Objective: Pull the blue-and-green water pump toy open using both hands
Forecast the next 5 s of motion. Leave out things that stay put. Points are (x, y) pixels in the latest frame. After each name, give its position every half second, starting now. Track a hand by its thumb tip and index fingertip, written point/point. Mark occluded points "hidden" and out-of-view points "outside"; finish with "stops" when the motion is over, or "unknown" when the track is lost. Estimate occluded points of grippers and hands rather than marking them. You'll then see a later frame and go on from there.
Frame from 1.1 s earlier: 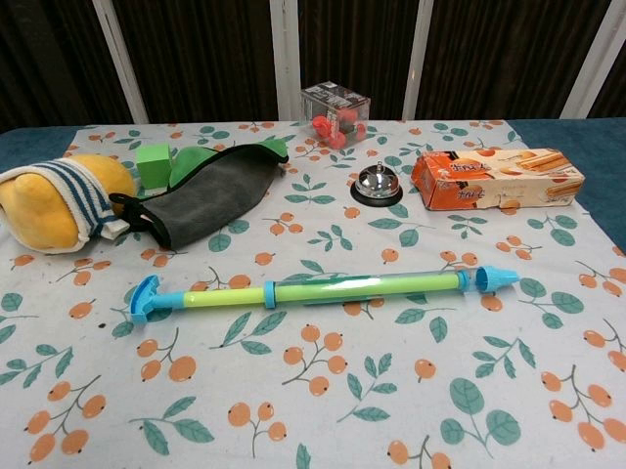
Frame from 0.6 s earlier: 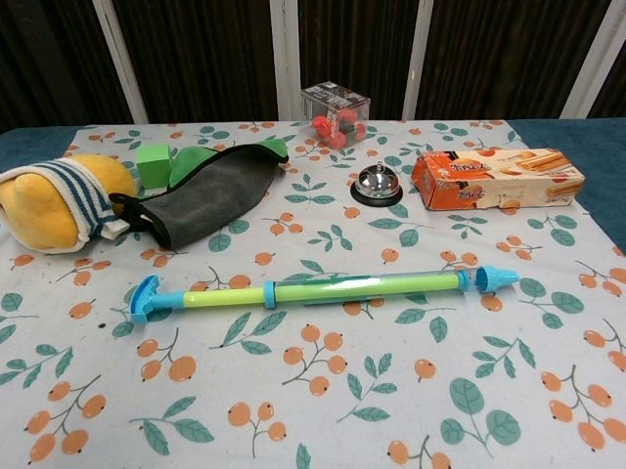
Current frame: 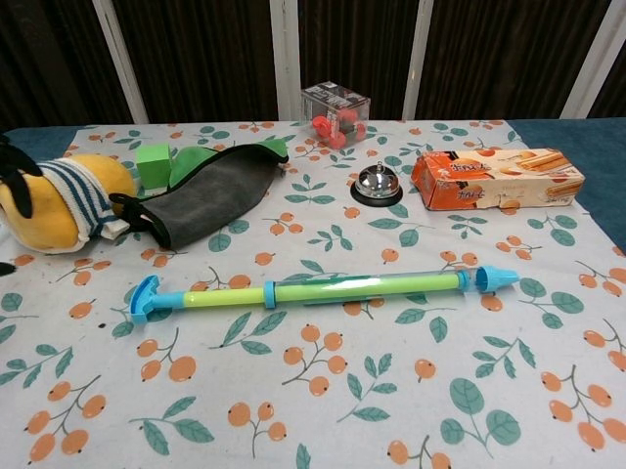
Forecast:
blue-and-green water pump toy: (325, 289) (325, 289) (325, 289) (325, 289) (327, 289) (334, 289) (339, 289) (335, 289) (331, 290) (333, 293) (337, 299)
left robot hand: (14, 269)/(27, 215) (167, 297)/(169, 264) (181, 307)/(180, 278) (187, 314)/(184, 288) (190, 310)/(186, 290) (195, 307)/(192, 287) (193, 298)/(192, 277) (189, 296)/(189, 276) (185, 298)/(185, 278) stops
right robot hand: outside outside outside outside outside outside outside (585, 285)/(547, 219) (529, 313)/(493, 262) (508, 323)/(479, 282) (502, 329)/(483, 299)

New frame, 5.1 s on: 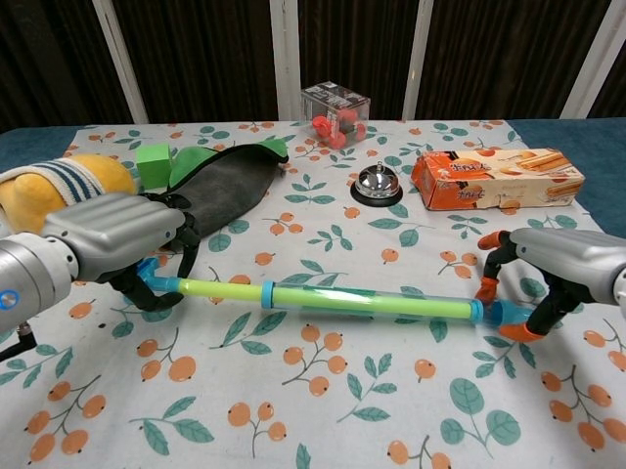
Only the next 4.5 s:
blue-and-green water pump toy: (337, 300) (338, 299) (348, 292) (362, 286) (369, 280) (372, 271) (377, 265) (381, 262) (402, 292) (407, 300)
left robot hand: (181, 295)/(182, 277) (181, 293)/(182, 275) (185, 296)/(185, 277) (177, 298)/(178, 278) (158, 299)/(159, 277) (140, 290)/(142, 269) (132, 284)/(134, 264) (128, 284)/(130, 264) (116, 310)/(166, 223) (22, 247)/(69, 153)
right robot hand: (501, 330)/(483, 302) (502, 328)/(488, 303) (524, 311)/(510, 287) (561, 295)/(547, 272) (597, 284)/(582, 261) (620, 275)/(608, 252) outside outside outside outside

